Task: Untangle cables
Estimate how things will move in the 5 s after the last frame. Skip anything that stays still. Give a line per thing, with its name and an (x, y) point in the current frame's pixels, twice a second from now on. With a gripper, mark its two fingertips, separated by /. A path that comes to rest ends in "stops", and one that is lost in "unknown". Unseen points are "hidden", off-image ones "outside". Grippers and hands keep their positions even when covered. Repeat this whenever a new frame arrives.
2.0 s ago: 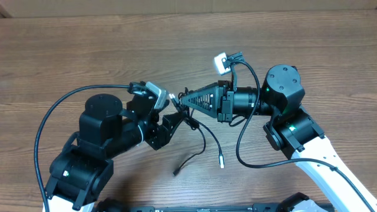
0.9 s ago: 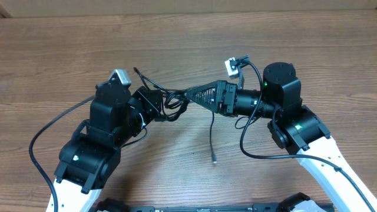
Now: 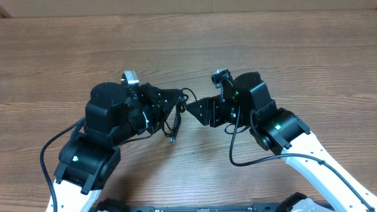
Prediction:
tangled black cable bundle: (177, 113) (176, 121) (174, 144) (167, 135) (161, 133) (156, 131) (152, 127) (159, 116) (165, 105) (171, 93) (188, 99)
robot's left gripper: (179, 92)/(179, 92) (182, 94)/(182, 94) (166, 104)/(166, 104) (162, 106)/(162, 106) (105, 144)/(128, 126) (121, 145)/(144, 128) (147, 141)/(157, 132) (145, 132)/(148, 130) (163, 105)/(163, 105) (166, 89)/(166, 89) (187, 96)/(187, 96)
robot's right gripper: (189, 108)/(201, 104) (176, 111)/(185, 101) (176, 132)/(176, 132) (174, 140)/(173, 132) (178, 125)/(196, 116) (182, 118)/(204, 112) (200, 106)/(224, 108) (201, 106)/(225, 108) (198, 112)/(221, 112) (195, 127)/(213, 115) (192, 128)/(199, 112)

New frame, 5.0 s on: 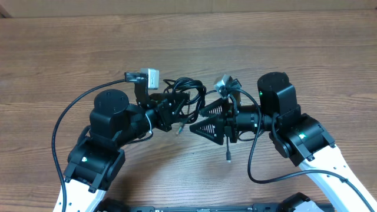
tangled black cable bundle: (188, 99) (189, 95) (183, 100) (183, 104) (182, 109) (180, 114) (183, 111) (191, 112) (194, 109) (200, 108) (202, 103)
robot's left gripper: (187, 96)/(187, 96) (197, 100)/(197, 100) (186, 96)/(186, 96) (180, 97)/(181, 97) (172, 104)/(172, 103) (180, 110)/(180, 110) (183, 100)/(183, 100) (188, 105)/(188, 105) (187, 107)/(187, 107) (196, 112)/(196, 112) (202, 115)/(202, 115)
robot's right gripper: (192, 128)/(199, 112) (192, 123)/(202, 106) (193, 121)/(203, 105) (196, 108)/(197, 106) (202, 101)/(202, 101) (209, 97)/(214, 96) (201, 120)/(205, 113) (203, 114)/(209, 107) (206, 103)/(206, 103) (211, 88)/(211, 88) (223, 94)/(227, 93)

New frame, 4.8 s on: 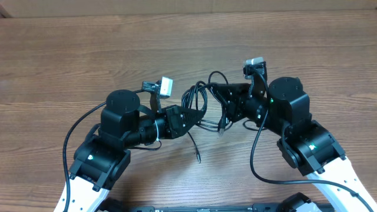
tangled black cable bundle: (204, 107) (201, 99) (199, 93) (200, 94) (196, 93) (191, 93) (176, 91) (185, 97) (174, 99) (177, 100) (187, 103)
robot's left gripper: (202, 115)/(202, 115) (200, 111)/(200, 111) (196, 100)/(196, 100) (199, 106)/(199, 106) (207, 110)/(207, 110) (197, 106)/(197, 106) (175, 95)/(175, 95) (180, 105)/(180, 105) (166, 99)/(166, 99) (170, 100)/(170, 100) (185, 104)/(185, 104)
robot's right gripper: (218, 87)/(218, 87) (224, 96)/(238, 94) (217, 110)/(233, 105) (216, 102)/(232, 97) (214, 95)/(215, 95) (198, 103)/(209, 100) (197, 112)/(213, 99) (195, 127)/(194, 108) (201, 143)/(193, 116) (203, 144)/(195, 124) (206, 148)/(194, 123)

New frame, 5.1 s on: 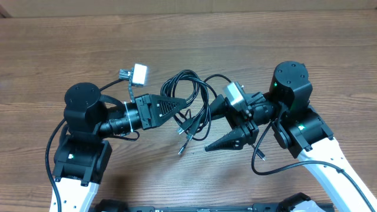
tangled black cable bundle: (190, 104) (188, 104) (187, 97) (188, 90) (188, 91) (186, 94) (183, 96) (182, 100) (187, 105) (189, 106) (190, 102)
robot's left gripper: (185, 103)/(185, 103) (184, 102)/(184, 102) (183, 101)/(183, 101) (184, 102)/(184, 102) (182, 105)/(182, 105) (171, 90)/(171, 90) (183, 106)/(183, 106) (170, 98)/(170, 98) (182, 107)/(182, 107) (185, 103)/(185, 103) (190, 104)/(190, 105)
robot's right gripper: (205, 147)/(195, 124) (199, 134)/(195, 122) (194, 117)/(194, 117) (199, 97)/(200, 97) (206, 96)/(206, 96) (204, 97)/(212, 97) (195, 123)/(196, 109) (205, 149)/(195, 128) (205, 148)/(196, 130) (208, 152)/(195, 127) (203, 144)/(194, 121)

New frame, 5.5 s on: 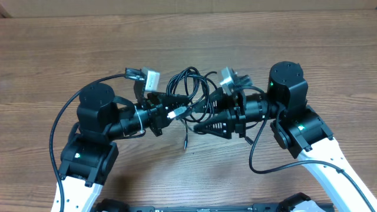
tangled black cable bundle: (191, 97) (191, 97) (191, 97) (189, 97) (191, 95) (191, 103) (187, 105) (186, 106) (186, 105) (191, 103) (190, 97)
robot's left gripper: (189, 100)/(189, 100) (191, 100)/(191, 100) (188, 107)/(189, 107) (190, 108)/(190, 108) (194, 112)/(194, 112) (191, 108)/(191, 108) (174, 99)/(174, 99) (179, 104)/(179, 104) (179, 100)/(179, 100) (191, 101)/(191, 101) (187, 93)/(187, 93)
robot's right gripper: (195, 125)/(193, 109) (193, 112)/(195, 101) (194, 102)/(198, 96) (199, 98)/(206, 93) (205, 94)/(215, 91) (196, 121)/(199, 110) (199, 138)/(195, 122) (201, 140)/(195, 123) (205, 147)/(194, 124) (205, 146)/(194, 121) (200, 137)/(190, 108)

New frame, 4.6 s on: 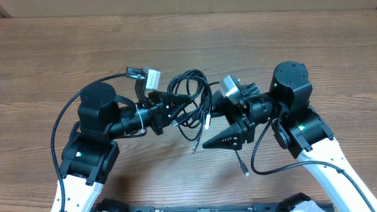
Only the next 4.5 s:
tangled black cable bundle: (193, 102) (191, 97) (192, 96) (193, 96) (196, 104) (186, 102) (180, 99) stops
robot's left gripper: (190, 100)/(190, 100) (188, 94)/(188, 94) (189, 93)/(189, 93) (188, 95)/(188, 95) (195, 114)/(195, 114) (186, 108)/(186, 108) (178, 102)/(178, 102) (180, 103)/(180, 103) (180, 102)/(180, 102) (177, 99)/(177, 99)
robot's right gripper: (203, 143)/(193, 118) (198, 134)/(189, 107) (195, 128)/(189, 107) (191, 115)/(189, 98) (201, 95)/(204, 81) (202, 103)/(206, 93) (204, 118)/(202, 104) (202, 117)/(201, 102) (194, 125)/(193, 109) (202, 138)/(193, 119)

